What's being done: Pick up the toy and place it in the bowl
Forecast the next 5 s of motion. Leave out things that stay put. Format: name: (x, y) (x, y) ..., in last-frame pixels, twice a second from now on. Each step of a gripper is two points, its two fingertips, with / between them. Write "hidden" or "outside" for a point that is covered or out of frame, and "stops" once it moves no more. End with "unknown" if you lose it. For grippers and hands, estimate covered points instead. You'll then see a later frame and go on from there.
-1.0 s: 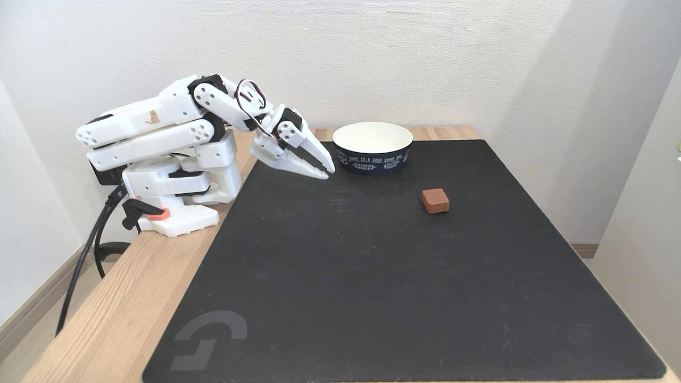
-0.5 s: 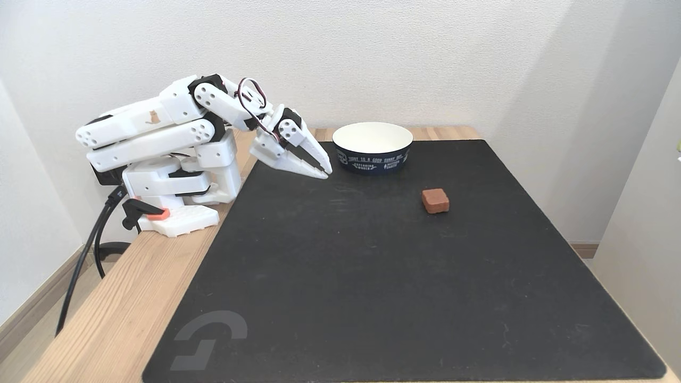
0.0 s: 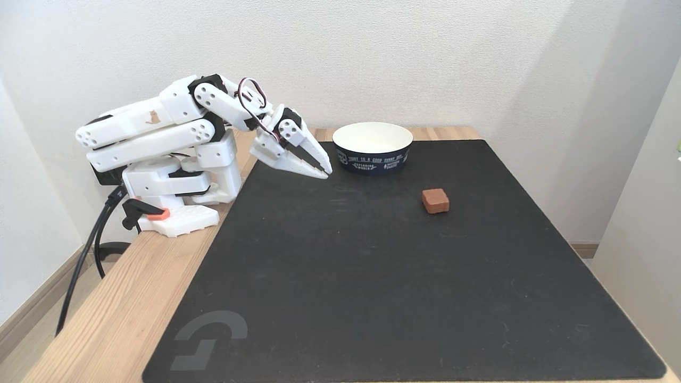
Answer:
brown toy block: (435, 201) (435, 201) (435, 201) (435, 201) (435, 201) (435, 201) (435, 201) (433, 201) (426, 200) (426, 200) (419, 130)
white robot gripper: (327, 177)/(331, 172) (327, 177)/(339, 165) (325, 172)/(355, 129) (347, 153)/(404, 128) (410, 163)/(469, 135) (412, 196)/(469, 177) (405, 211)/(458, 198) (409, 211)/(451, 205) (412, 212)/(442, 210) (414, 212)/(441, 211) (410, 143)/(435, 135)

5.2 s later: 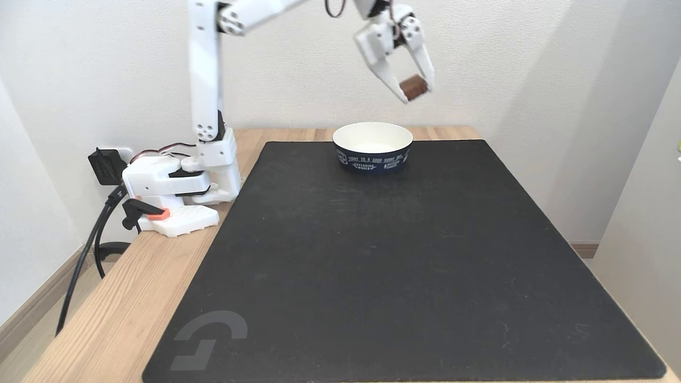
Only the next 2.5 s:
brown toy block: (414, 87) (400, 115) (387, 142) (384, 148) stops
white robot gripper: (406, 102)/(431, 89) (397, 105)/(423, 86) (387, 108)/(414, 83) (362, 137)/(379, 120) (332, 172)/(336, 167) (332, 173)/(336, 168)

